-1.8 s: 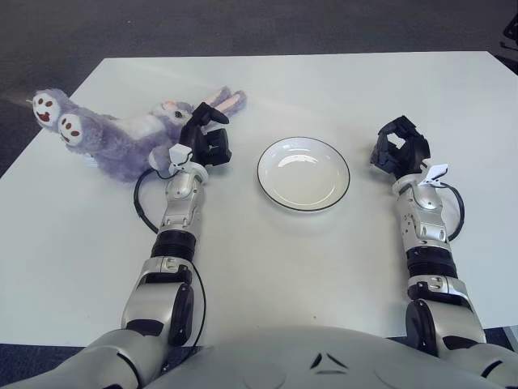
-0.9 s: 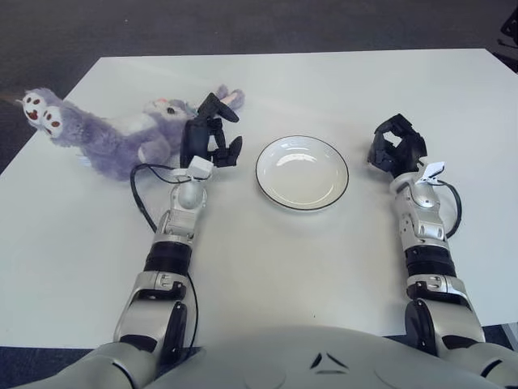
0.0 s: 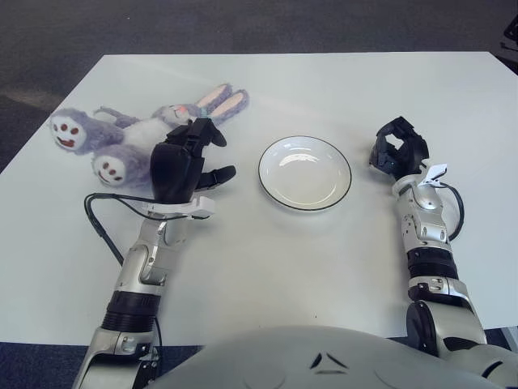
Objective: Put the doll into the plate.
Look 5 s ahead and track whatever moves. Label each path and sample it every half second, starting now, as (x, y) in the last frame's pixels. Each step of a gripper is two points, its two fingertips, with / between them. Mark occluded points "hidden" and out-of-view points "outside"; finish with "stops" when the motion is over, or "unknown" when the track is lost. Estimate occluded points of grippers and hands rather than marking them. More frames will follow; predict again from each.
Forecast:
purple plush bunny: (141, 139) (138, 136) (135, 133) (132, 132) (132, 133) (133, 133) (134, 134) (138, 134) (151, 130) (170, 123) (189, 116)
left gripper: (235, 169)/(225, 145) (220, 153)/(205, 118) (202, 138)/(183, 92) (179, 129)/(159, 75) (177, 136)/(160, 84) (175, 142)/(162, 93) (174, 147)/(165, 102) (175, 148)/(175, 108) (187, 143)/(190, 107) (205, 135)/(208, 100) (224, 126)/(227, 93)

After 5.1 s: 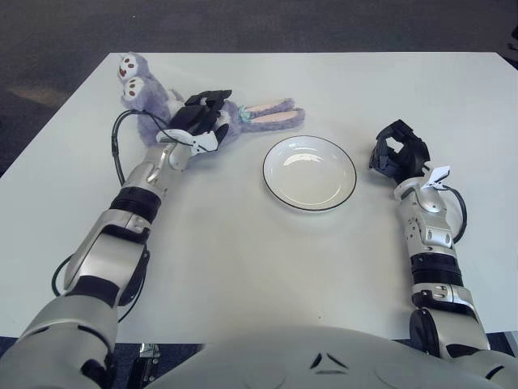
purple plush bunny: (193, 114) (214, 113) (235, 111) (256, 109) (271, 109) (272, 106) (266, 108) stops
left gripper: (227, 125)/(231, 92) (247, 122)/(252, 90) (267, 118)/(274, 89) (285, 116)/(294, 89) (299, 117)/(310, 90) (305, 116)/(317, 83) (325, 113)/(348, 53) (316, 116)/(341, 43) (304, 121)/(331, 41) (273, 122)/(293, 45) (255, 124)/(269, 56)

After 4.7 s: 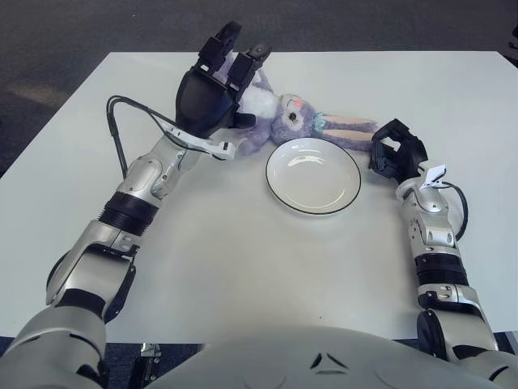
left gripper: (255, 121)/(270, 49) (255, 127)/(268, 61) (256, 133)/(267, 74) (259, 137)/(271, 78) (262, 142)/(274, 83) (273, 159)/(286, 108) (284, 174)/(295, 132) (290, 185)/(298, 149) (288, 193)/(296, 160) (286, 196)/(294, 165) (286, 195)/(294, 165)
right gripper: (376, 141)/(372, 139) (374, 134)/(372, 132) (372, 127)/(372, 124) (357, 107)/(364, 101) (344, 92)/(355, 83) (334, 93)/(345, 84) (323, 92)/(334, 82) (312, 89)/(322, 77) (302, 91)/(310, 70) (291, 101)/(296, 72) (282, 111)/(285, 80)

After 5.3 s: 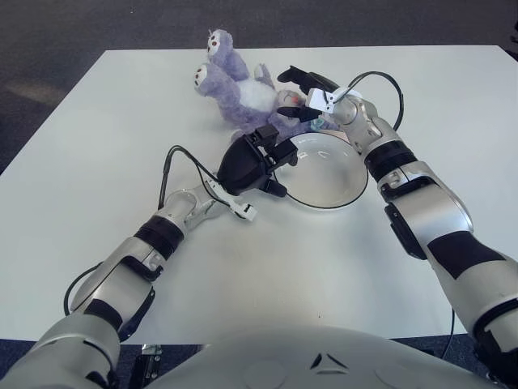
purple plush bunny: (265, 101) (265, 101) (265, 101) (265, 101) (265, 101) (268, 99) (271, 98) (275, 97) (282, 98) (285, 101) (292, 105)
left gripper: (286, 194)/(294, 165) (286, 192)/(295, 164) (286, 194)/(294, 169) (254, 181)/(259, 162) (234, 178)/(236, 160) (212, 176)/(213, 159) (199, 173)/(197, 157) (195, 170)/(192, 154) (194, 168)/(191, 151) (199, 163)/(196, 147) (206, 149)/(200, 135)
right gripper: (277, 110)/(278, 79) (271, 117)/(272, 85) (270, 122)/(273, 89) (272, 122)/(274, 90) (274, 121)/(277, 90) (277, 121)/(283, 90) (282, 120)/(291, 90) (287, 119)/(297, 89) (295, 118)/(303, 88) (300, 118)/(306, 88) (308, 121)/(310, 90)

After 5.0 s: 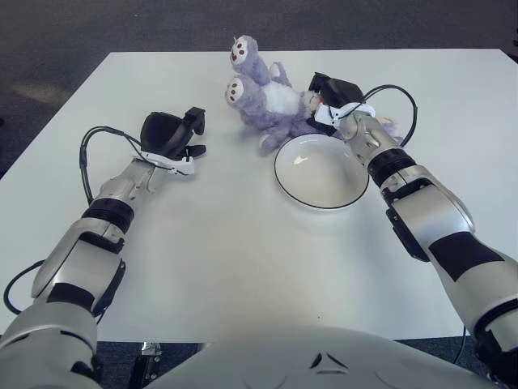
purple plush bunny: (292, 105) (303, 104) (313, 103) (320, 88) (327, 72) (332, 56) (339, 62) (342, 79) (343, 95) (344, 110) (343, 124)
left gripper: (206, 149)/(200, 135) (209, 146)/(202, 132) (212, 143)/(204, 130) (214, 142)/(206, 130) stops
right gripper: (308, 121)/(310, 90) (318, 119)/(321, 89) (328, 117)/(332, 88) (334, 103)/(341, 72) (341, 89)/(350, 57) (347, 75)/(358, 41) (357, 78)/(366, 44) (366, 95)/(369, 58) (370, 111)/(369, 74) (372, 126)/(367, 89) (373, 138)/(365, 101)

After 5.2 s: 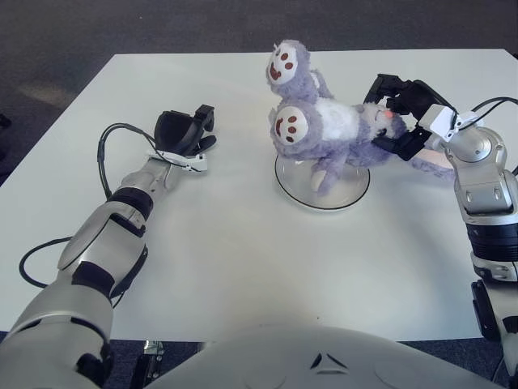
purple plush bunny: (342, 128) (341, 137) (342, 143) (340, 149) (338, 152) (342, 148) (338, 152) stops
right gripper: (373, 141)/(364, 104) (372, 147)/(362, 110) (372, 154)/(359, 118) (373, 157)/(360, 122) (373, 160)/(361, 125) (375, 160)/(366, 123) (377, 148)/(366, 113) (388, 127)/(373, 96) (402, 108)/(383, 81) (428, 96)/(405, 76) (444, 88)/(418, 73)

